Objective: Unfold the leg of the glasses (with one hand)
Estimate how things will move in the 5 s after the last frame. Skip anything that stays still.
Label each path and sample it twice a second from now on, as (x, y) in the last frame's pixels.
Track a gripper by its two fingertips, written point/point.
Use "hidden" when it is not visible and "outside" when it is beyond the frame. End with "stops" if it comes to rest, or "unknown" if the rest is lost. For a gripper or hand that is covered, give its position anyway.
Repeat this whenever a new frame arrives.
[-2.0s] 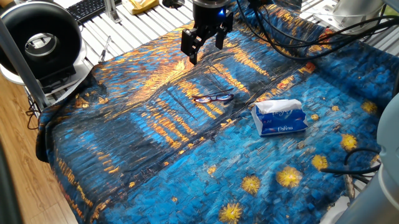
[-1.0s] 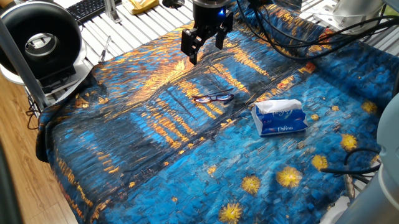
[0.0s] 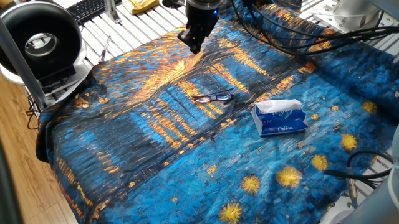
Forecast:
gripper: (194, 51)/(194, 51) (195, 53)/(195, 53) (197, 58)/(198, 58) (199, 62)/(199, 62) (200, 62)/(201, 62) (200, 60)/(200, 60) (203, 60)/(204, 60) (205, 62)/(206, 61) (212, 68)/(215, 64) (219, 76)/(221, 72) (226, 78)/(227, 78)

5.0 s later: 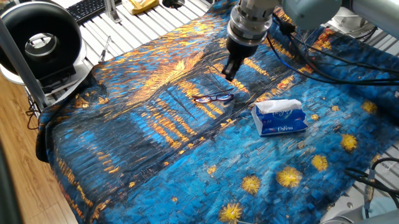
gripper: (227, 78)/(227, 78) (237, 84)/(237, 84) (232, 88)/(237, 80) (226, 93)/(230, 85) (224, 96)/(227, 88) (221, 97)/(224, 89) (219, 98)/(221, 90) stops

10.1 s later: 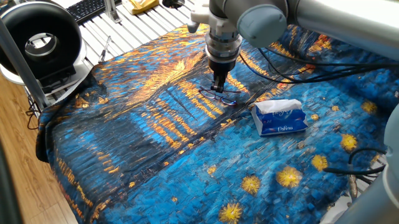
gripper: (219, 91)/(219, 90) (218, 91)/(219, 90) (219, 91)/(219, 91) (218, 92)/(219, 92) (219, 91)/(219, 90) (219, 87)/(219, 87) (219, 85)/(219, 85) (221, 84)/(221, 83) stops

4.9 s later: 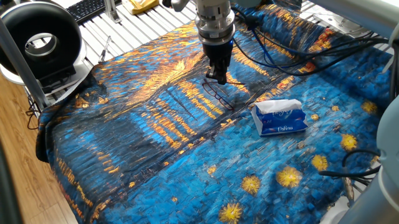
purple-framed glasses: (220, 93) (218, 93) (216, 92) (214, 92) (210, 90) (206, 88) stops
gripper: (222, 82)/(222, 82) (220, 83)/(220, 83) (218, 82)/(218, 82) (215, 81)/(215, 80) (211, 79)/(211, 79) (208, 78)/(208, 78) stops

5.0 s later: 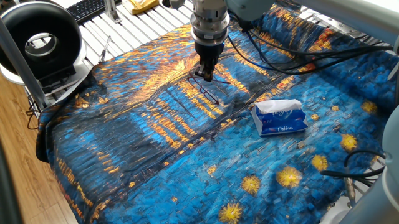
gripper: (208, 79)/(208, 79) (207, 80)/(207, 80) (206, 81)/(206, 81) (204, 82)/(204, 82) (202, 83)/(202, 83) (200, 85)/(201, 84) (198, 87)/(199, 84) (197, 89)/(200, 84) (198, 88)/(200, 83) (200, 84)/(201, 83) (199, 87)/(199, 87)

